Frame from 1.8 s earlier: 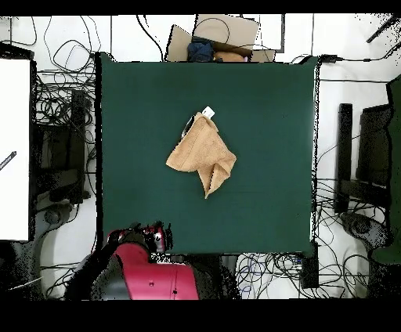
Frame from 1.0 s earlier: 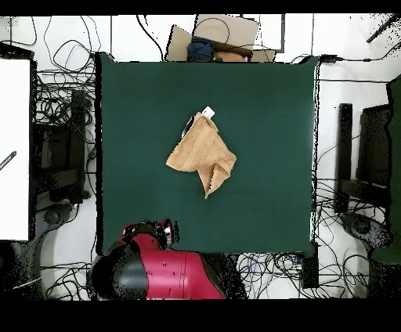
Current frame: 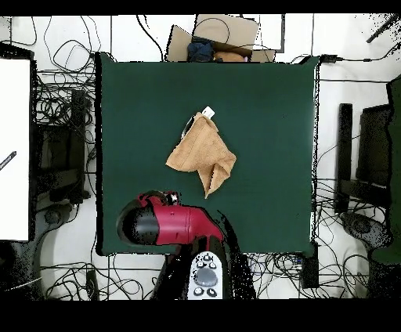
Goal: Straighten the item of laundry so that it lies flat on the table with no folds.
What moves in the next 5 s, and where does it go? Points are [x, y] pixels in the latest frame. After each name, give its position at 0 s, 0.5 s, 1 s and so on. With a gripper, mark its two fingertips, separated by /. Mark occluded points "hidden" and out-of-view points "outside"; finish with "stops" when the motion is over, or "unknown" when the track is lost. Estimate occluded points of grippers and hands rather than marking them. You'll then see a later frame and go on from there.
gripper: [160, 194]/[172, 192] [162, 181]/[174, 179] [166, 168]/[178, 167] [167, 162]/[179, 160] [168, 161]/[179, 159] [167, 157]/[178, 155] [171, 159]/[182, 157] [170, 159]/[181, 158] [166, 161]/[176, 159] stops

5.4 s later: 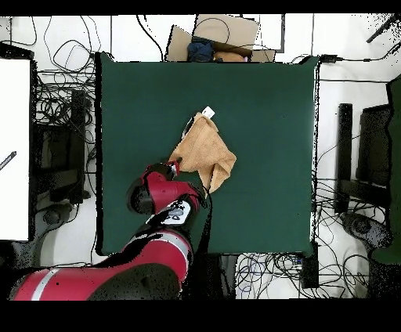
gripper: [166, 160]/[176, 158] [166, 161]/[176, 159] [166, 161]/[176, 159] [166, 161]/[176, 159] [171, 160]/[171, 160] [173, 160]/[173, 160] [172, 160]/[172, 160] [174, 158]/[174, 158] [174, 158]/[183, 157] [172, 161]/[184, 160] [171, 163]/[182, 161]

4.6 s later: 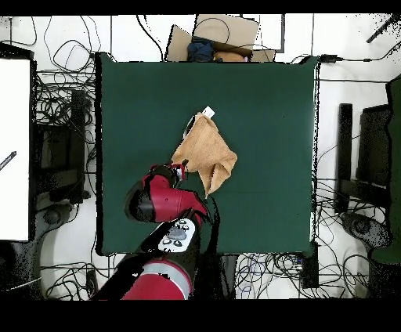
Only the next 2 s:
gripper: [172, 161]/[183, 160] [170, 163]/[181, 162] [163, 170]/[174, 169] [165, 178]/[176, 176] [166, 177]/[175, 174]

